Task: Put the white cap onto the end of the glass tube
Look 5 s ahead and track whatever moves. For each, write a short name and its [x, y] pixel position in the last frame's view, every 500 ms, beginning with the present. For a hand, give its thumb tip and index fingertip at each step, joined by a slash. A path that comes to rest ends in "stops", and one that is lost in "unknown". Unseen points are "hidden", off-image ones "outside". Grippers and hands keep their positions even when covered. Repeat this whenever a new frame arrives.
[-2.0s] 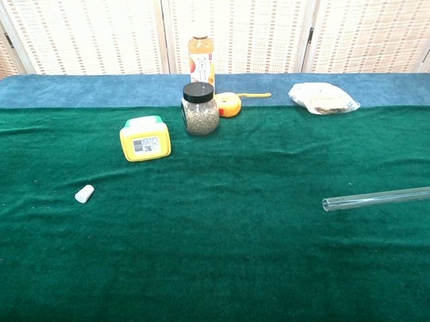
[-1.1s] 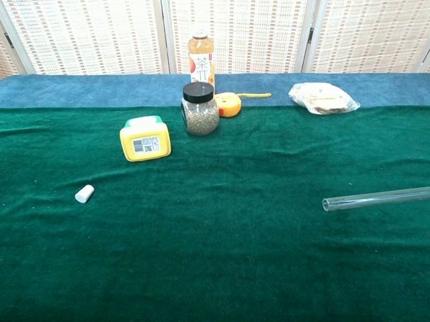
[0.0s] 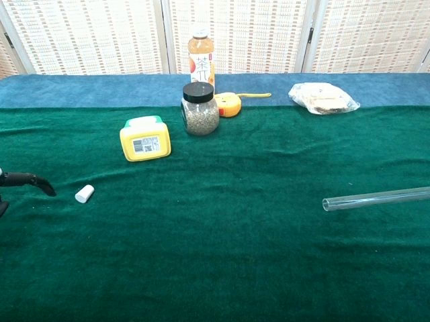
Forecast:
white cap: [85, 194] [85, 194] [86, 193] [89, 187] [91, 185] stops
left robot hand: [7, 203]/[54, 195] [24, 214]/[71, 201] [35, 209]/[80, 199] [38, 195]/[84, 180] [42, 194]/[88, 178] [46, 190]/[91, 172] [48, 182]/[92, 163] [55, 174]/[87, 155] [71, 182]/[86, 164] [83, 188]/[94, 172] [88, 187]/[97, 173]

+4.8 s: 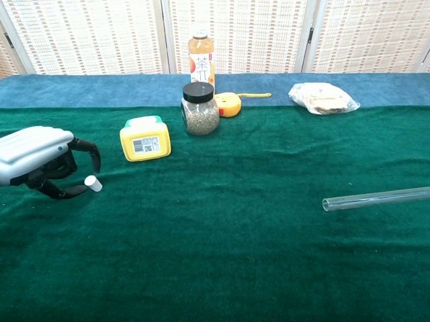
white cap: [93, 183] [93, 183] [93, 183] [93, 183] [92, 178] [70, 154] [56, 147] [56, 155] [58, 161] [57, 161] [54, 148]
clear glass tube: [384, 198] [384, 198] [384, 198] [384, 198] [384, 198] [384, 198] [384, 198] [384, 198] [384, 198] [384, 198] [374, 194]
left robot hand: [87, 187]/[97, 172] [89, 188]/[98, 174] [90, 187]/[98, 175] [91, 186]/[98, 176] [88, 180]/[96, 170] [66, 157]/[73, 146] [51, 150]/[58, 140] [51, 157]/[59, 146] [54, 163]/[61, 152] [53, 164]/[61, 154] [49, 150]/[57, 140]
right robot hand: outside outside outside outside outside outside [402, 188]/[386, 172] [395, 194]/[379, 178] [387, 202]/[372, 188] [386, 205]/[372, 192] [376, 201]/[367, 189]

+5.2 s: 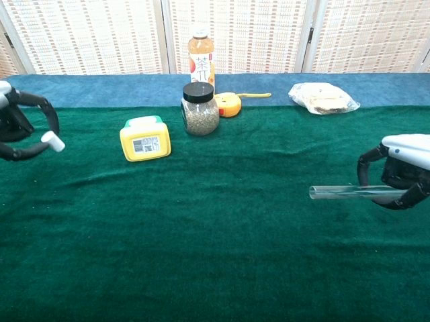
white cap: [53, 141] [46, 83] [72, 73] [93, 70] [103, 71] [106, 72] [109, 72] [111, 71] [115, 89] [169, 154] [192, 191]
clear glass tube: [370, 193] [304, 169] [222, 147] [188, 133] [176, 129] [173, 127] [168, 125] [164, 124] [175, 128] [229, 159] [243, 182]
left robot hand: [48, 144]/[55, 134] [38, 87]/[46, 74] [61, 76]/[72, 62] [82, 72]/[94, 57] [92, 74]/[104, 58] [95, 74]/[108, 59] [100, 76]/[112, 61] [105, 78]/[117, 63] [98, 94]/[124, 19] [69, 109]/[93, 17] [52, 121]/[77, 36]
right robot hand: [372, 199]/[364, 187] [310, 178]/[302, 166] [228, 160]/[224, 148] [195, 146]/[192, 134] [184, 143]/[181, 132] [181, 142]/[178, 130] [177, 140]/[174, 129] [172, 139]/[169, 127] [183, 142]/[180, 130] [233, 166]/[229, 154] [253, 188]/[243, 174]

